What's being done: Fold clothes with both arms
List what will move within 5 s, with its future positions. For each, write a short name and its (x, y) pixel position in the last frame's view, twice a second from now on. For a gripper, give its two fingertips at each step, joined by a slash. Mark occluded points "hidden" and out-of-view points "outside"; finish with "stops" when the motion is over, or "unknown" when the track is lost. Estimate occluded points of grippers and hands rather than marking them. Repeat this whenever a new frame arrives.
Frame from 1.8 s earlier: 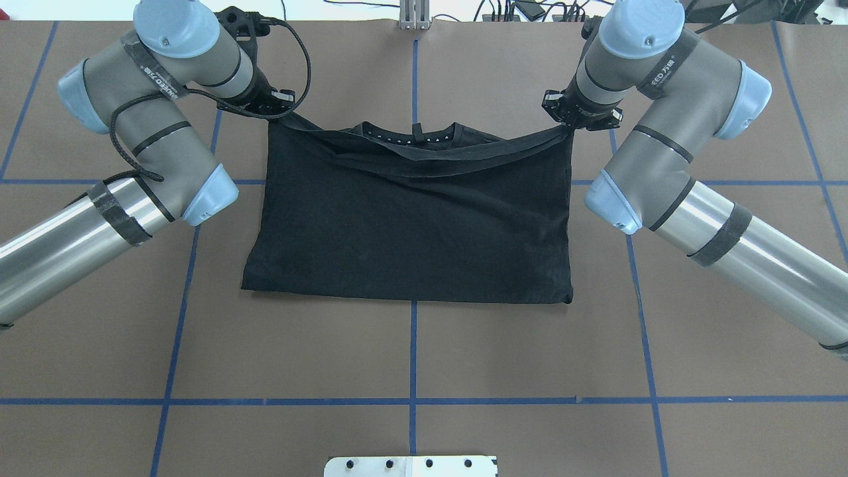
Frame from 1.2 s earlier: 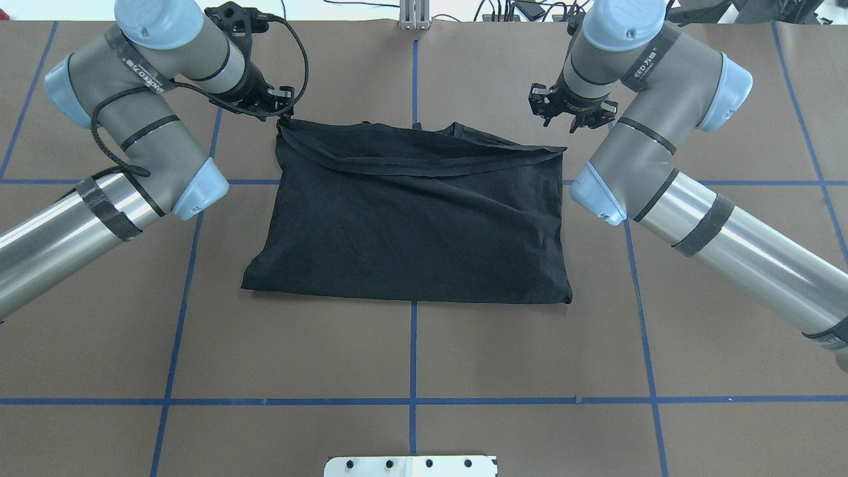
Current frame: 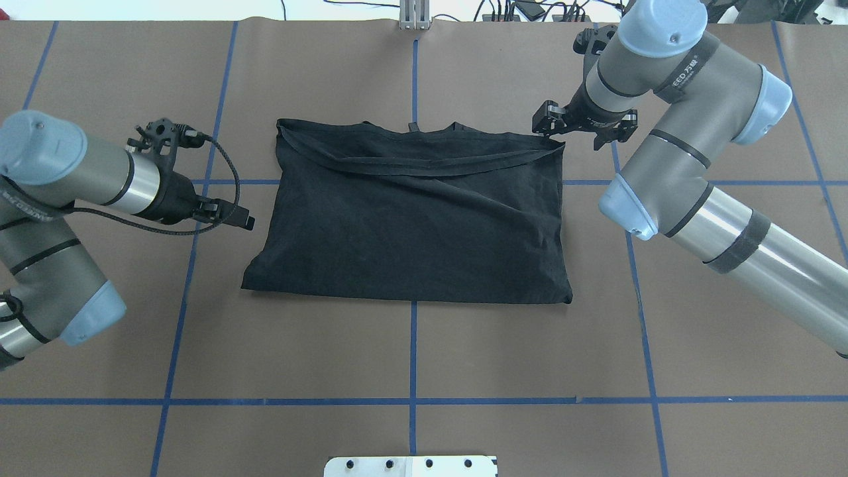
black T-shirt: (415, 215) (415, 215) (415, 215) (415, 215) (415, 215) (410, 213) (388, 205) (365, 188) (353, 175) (345, 167) (339, 162)
robot's left gripper: (211, 214)/(251, 220) (225, 259)/(263, 265) (239, 274)/(273, 280) (245, 279)/(274, 284) (261, 282)/(264, 282) (253, 272)/(254, 272) (215, 210)/(216, 211) (218, 131)/(220, 132) (223, 73)/(224, 73) (196, 57)/(221, 65) (168, 75)/(208, 89)
robot's right gripper: (543, 140)/(592, 146) (542, 142)/(591, 147) (542, 142)/(590, 147) (541, 142)/(590, 148) (540, 143)/(589, 148) (538, 145)/(587, 150) (536, 147)/(584, 152) (531, 148)/(580, 153) (528, 149)/(577, 154) (504, 158)/(552, 161) (432, 139)/(476, 148)

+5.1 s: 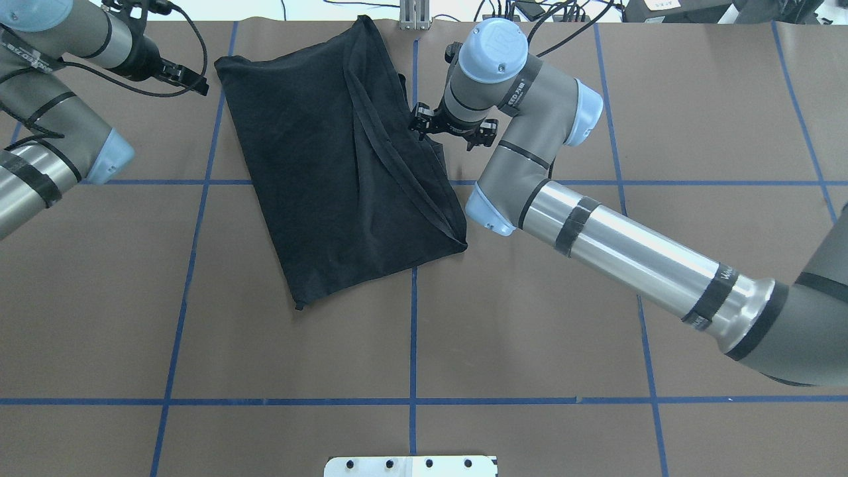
black T-shirt: (339, 162) (339, 162) (339, 162) (339, 162) (347, 165) (366, 176) (388, 190) (394, 195) stops
robot's right gripper: (424, 137)/(467, 147) (410, 143)/(450, 151) (415, 150)/(445, 156) (425, 152)/(431, 153) (429, 156)/(431, 156) (458, 180)/(461, 181) (475, 208)/(478, 209) (475, 213)/(484, 214) (441, 201)/(482, 208) (423, 242)/(473, 238) (430, 293)/(476, 271)

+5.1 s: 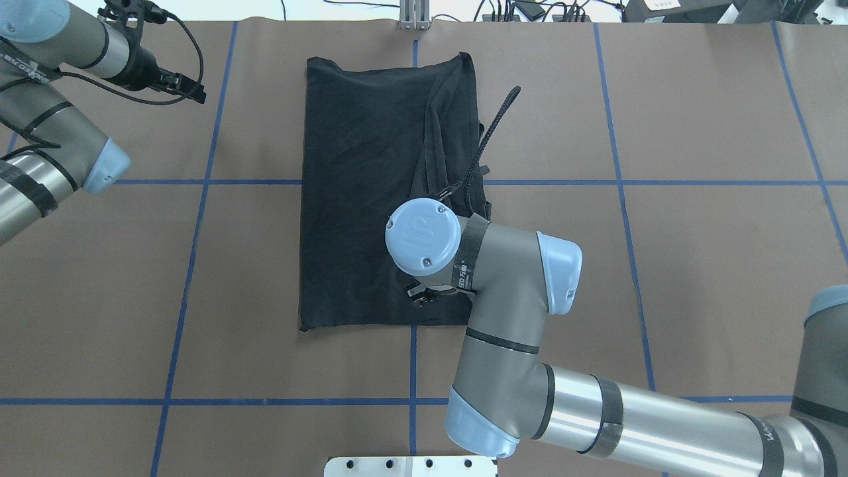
black T-shirt: (394, 195) (394, 195) (394, 195) (394, 195) (394, 195) (394, 195) (395, 196) (402, 202) (410, 209) stops
robot's left gripper: (163, 88)/(203, 99) (163, 88)/(203, 100) (163, 88)/(203, 99) (163, 88)/(203, 100) (163, 88)/(203, 100) (163, 88)/(203, 100) (163, 88)/(203, 99) (164, 88)/(204, 99) (165, 88)/(205, 99) (180, 98)/(221, 103) (220, 187)/(261, 182)
robot's right gripper: (434, 295)/(477, 272) (447, 299)/(481, 275) (459, 300)/(471, 291) (460, 302)/(473, 292) (466, 296)/(474, 290) (471, 291)/(471, 291) (485, 296)/(485, 296) (523, 312)/(523, 312) (521, 311)/(531, 305) (493, 280)/(540, 266) (487, 255)/(537, 251)

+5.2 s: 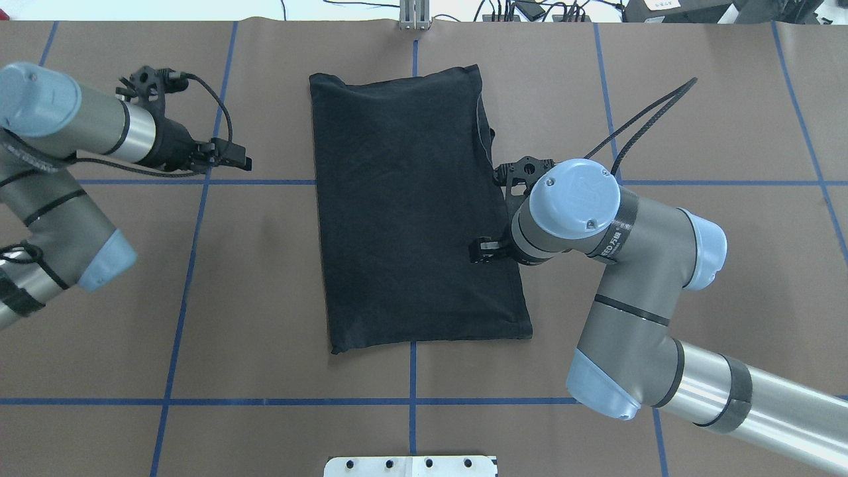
robot's left gripper: (251, 233)/(292, 225) (297, 306)/(338, 291) (316, 335)/(357, 320) (331, 342)/(364, 330) (339, 341)/(364, 333) (337, 342)/(360, 334) (345, 339)/(351, 337) (343, 341)/(343, 341) (342, 349)/(342, 349) stops
robot's right gripper: (492, 250)/(542, 248) (501, 242)/(550, 241) (501, 242)/(551, 241) (501, 242)/(551, 241) (501, 242)/(550, 241) (500, 242)/(549, 241) (501, 242)/(550, 242) (492, 258)/(542, 260) (482, 285)/(531, 289) (485, 282)/(529, 287) (477, 278)/(515, 283)

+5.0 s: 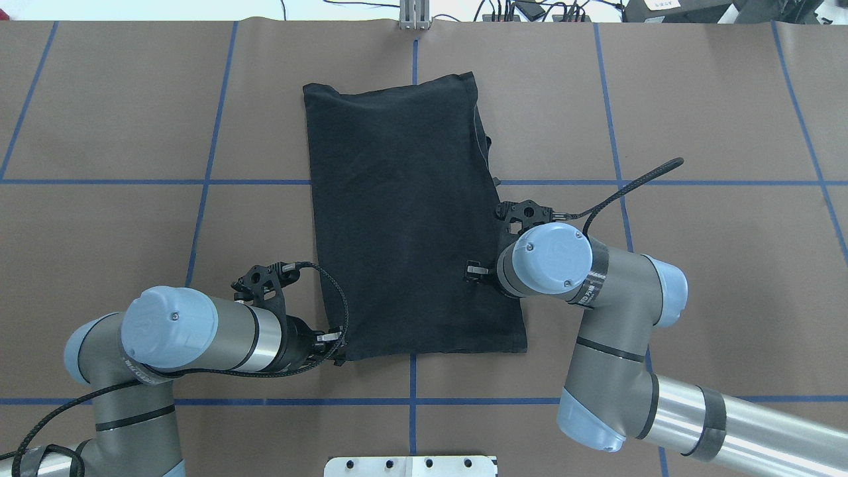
black T-shirt: (409, 221) (409, 221) (409, 221) (410, 227) (415, 252) (419, 270) (426, 274) (426, 239) (428, 219) (424, 204) (427, 197)
robot's left gripper: (342, 352)/(342, 352) (342, 352)/(342, 352) (342, 352)/(342, 352) (342, 352)/(343, 352) (341, 360)/(342, 360) (325, 382)/(325, 382) (332, 335)/(333, 335) (339, 244)/(339, 244) (344, 161)/(345, 161) (340, 125)/(341, 125) (354, 116)/(354, 116)
robot's right gripper: (478, 278)/(516, 283) (474, 277)/(507, 283) (486, 280)/(490, 280) (482, 282)/(483, 282) (477, 311)/(479, 311) (493, 364)/(495, 364) (502, 328)/(503, 328) (486, 260)/(487, 260) (494, 218)/(495, 218) (488, 185)/(489, 185) (491, 173)/(492, 173)

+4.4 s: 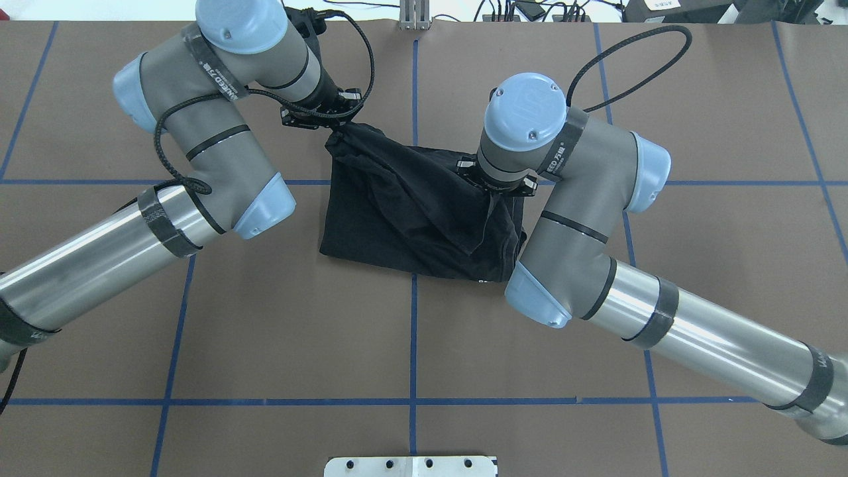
black T-shirt: (424, 205) (426, 198) (429, 191) (429, 189) (429, 188) (429, 187) (429, 187) (431, 185) (444, 172) (450, 165) (450, 162)
robot's left gripper: (340, 129)/(340, 129) (352, 117)/(352, 117) (359, 112)/(360, 112) (338, 91)/(365, 85) (292, 83)/(339, 80) (271, 96)/(316, 97) (265, 101)/(310, 101) stops
robot's right gripper: (488, 191)/(490, 191) (491, 173)/(492, 174) (493, 172)/(494, 172) (487, 153)/(503, 157) (459, 134)/(507, 147) (429, 202)/(480, 202) (423, 231)/(471, 220) (430, 221)/(439, 220) (451, 181)/(451, 181) (467, 155)/(469, 154) (452, 157)/(487, 153)

